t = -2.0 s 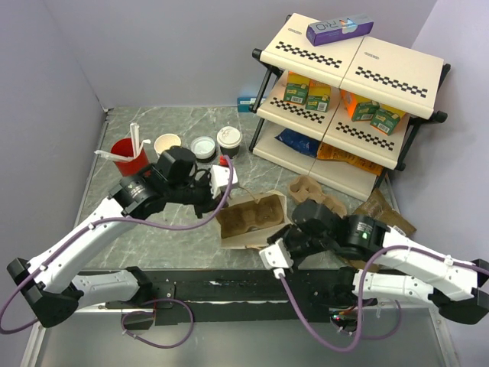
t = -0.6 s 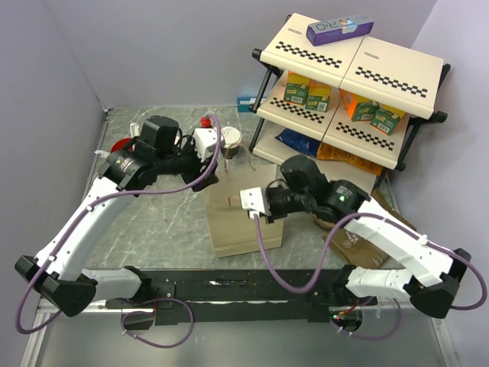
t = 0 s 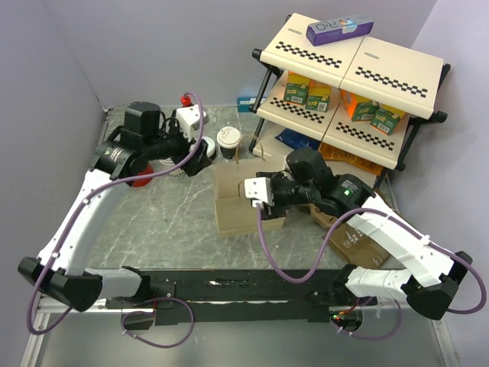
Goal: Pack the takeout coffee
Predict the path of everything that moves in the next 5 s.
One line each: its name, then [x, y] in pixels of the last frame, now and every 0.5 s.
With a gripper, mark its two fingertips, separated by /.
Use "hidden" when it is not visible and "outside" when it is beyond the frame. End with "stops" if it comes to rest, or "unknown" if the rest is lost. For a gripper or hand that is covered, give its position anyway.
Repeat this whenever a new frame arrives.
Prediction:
brown paper bag: [250, 197] [251, 197] [251, 197] [234, 186] [211, 190] [187, 195] [176, 195] [170, 196] stops
robot's left gripper: [197, 142]/[212, 162] [222, 143]/[231, 158] [230, 157]/[234, 165] [207, 168]/[207, 168] [171, 171]/[171, 171] [146, 181]/[147, 183] [137, 180]/[151, 196] [139, 178]/[154, 194] [140, 178]/[156, 193] [142, 179]/[157, 194] [143, 181]/[158, 196]
robot's right gripper: [258, 208]/[256, 186] [265, 162]/[276, 134] [281, 131]/[299, 111] [276, 130]/[290, 114] [257, 133]/[266, 119] [237, 125]/[245, 112] [215, 132]/[225, 115] [220, 143]/[231, 125] stops

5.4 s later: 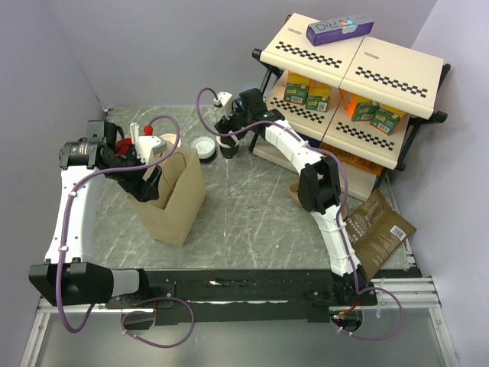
black coffee cup with white lid: [229, 142] [229, 142] [230, 141] [230, 141] [231, 141] [231, 141] [235, 146] [245, 171] [253, 195] [258, 206] [258, 206]
robot's left gripper: [144, 182]/[158, 196] [144, 182]/[158, 196] [146, 182]/[160, 196] [146, 182]/[160, 196] [146, 182]/[160, 196] [147, 182]/[161, 196] [149, 184]/[163, 197] [153, 184]/[166, 197] [154, 183]/[167, 196] [154, 183]/[168, 196] [157, 179]/[170, 193]
robot's right gripper: [222, 142]/[232, 127] [222, 142]/[232, 128] [224, 146]/[234, 131] [221, 140]/[233, 123] [220, 138]/[233, 122] [222, 141]/[234, 126] [224, 143]/[236, 128] [235, 165]/[246, 149] [247, 201]/[257, 182] [251, 210]/[259, 187] [261, 208]/[258, 182]

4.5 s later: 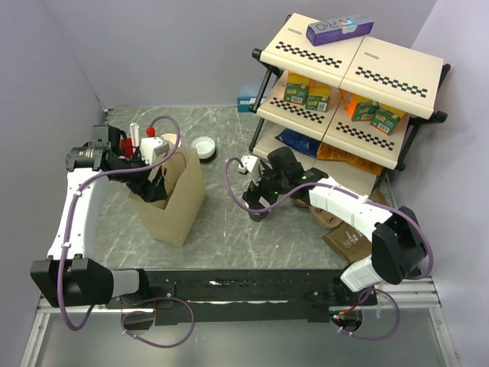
black coffee cup with white lid: [258, 206] [258, 206] [258, 206] [258, 206] [258, 206] [258, 206] [258, 206] [258, 206] [259, 207] [260, 208] [260, 191]
robot's left gripper: [154, 183]/[167, 196] [157, 179]/[170, 193] [156, 180]/[170, 194] [157, 179]/[170, 193] [156, 180]/[170, 193] [157, 180]/[171, 193] [156, 180]/[170, 194] [156, 180]/[170, 194] [157, 180]/[171, 193] [161, 151]/[174, 166] [135, 140]/[155, 150]
robot's right gripper: [249, 209]/[258, 187] [259, 206]/[258, 180] [260, 204]/[254, 180] [263, 208]/[254, 186] [266, 209]/[255, 188] [265, 210]/[253, 189] [266, 212]/[254, 193] [266, 213]/[254, 193] [266, 212]/[255, 194] [266, 212]/[258, 193] [265, 199]/[264, 178]

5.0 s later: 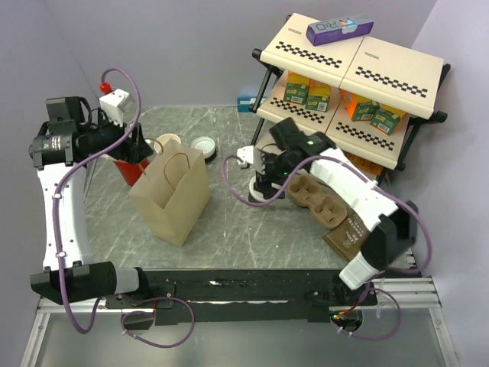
brown paper bag: [171, 193] [171, 193] [182, 188] [201, 179] [212, 172] [217, 180] [220, 180] [221, 177] [224, 177] [225, 184] [224, 188]
black coffee cup with white lid: [260, 190] [248, 154] [243, 134] [244, 124] [250, 132] [243, 156] [240, 168] [235, 169] hidden hidden hidden
brown pulp cup carrier: hidden hidden hidden [209, 186] [212, 180] [216, 187] [220, 186] [221, 185] [224, 184] [225, 187] hidden
robot's left gripper: [133, 140]/[153, 151] [140, 168]/[155, 175] [156, 175]/[159, 176] [186, 159]/[186, 159] [200, 150]/[200, 150] [202, 157]/[202, 157] [202, 146]/[202, 146] [211, 152]/[211, 152] [216, 154]/[216, 154] [215, 161]/[215, 161] [219, 168]/[219, 168]
robot's right gripper: [265, 197]/[265, 176] [253, 159]/[263, 139] [241, 125]/[251, 101] [244, 123]/[254, 97] [259, 148]/[267, 116] [254, 171]/[257, 142] [250, 182]/[249, 153] [244, 179]/[244, 152] [241, 182]/[239, 155] [248, 209]/[242, 184] [242, 199]/[236, 174]

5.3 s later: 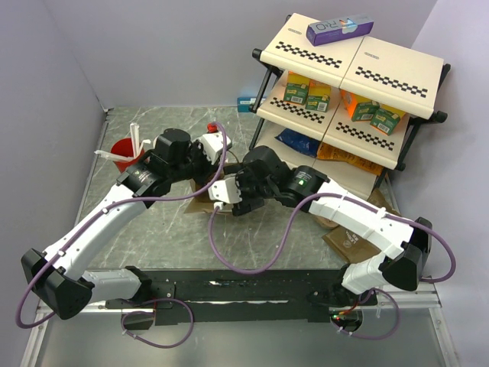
robot's right gripper: [241, 196]/[236, 172] [238, 197]/[233, 171] [236, 209]/[230, 185] [231, 207]/[227, 182] [238, 204]/[235, 180] [243, 201]/[239, 177] [242, 199]/[239, 175] [250, 207]/[244, 184] [248, 205]/[242, 183] [247, 199]/[242, 177] [246, 196]/[241, 174]

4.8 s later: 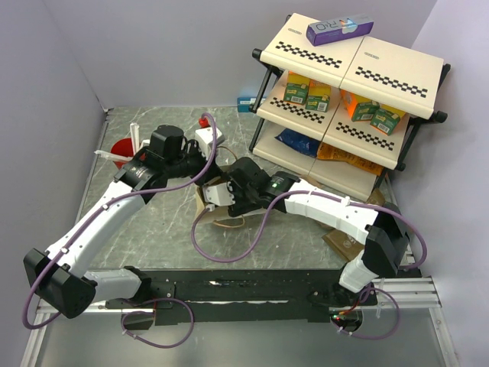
brown paper bag: [229, 193] [229, 190] [231, 187] [232, 184] [233, 182] stops
robot's left gripper: [222, 172]/[222, 172] [223, 171]/[223, 171] [222, 168]/[222, 168] [222, 166]/[223, 167] [213, 161]/[224, 172] stops
robot's right gripper: [246, 197]/[242, 175] [246, 194]/[242, 173] [247, 192]/[243, 171] [247, 189]/[244, 167] [247, 186]/[244, 165] [248, 185]/[245, 164] [248, 184]/[245, 163] [251, 184]/[248, 163] [253, 186]/[250, 164] [254, 187]/[251, 166] [255, 191]/[252, 168]

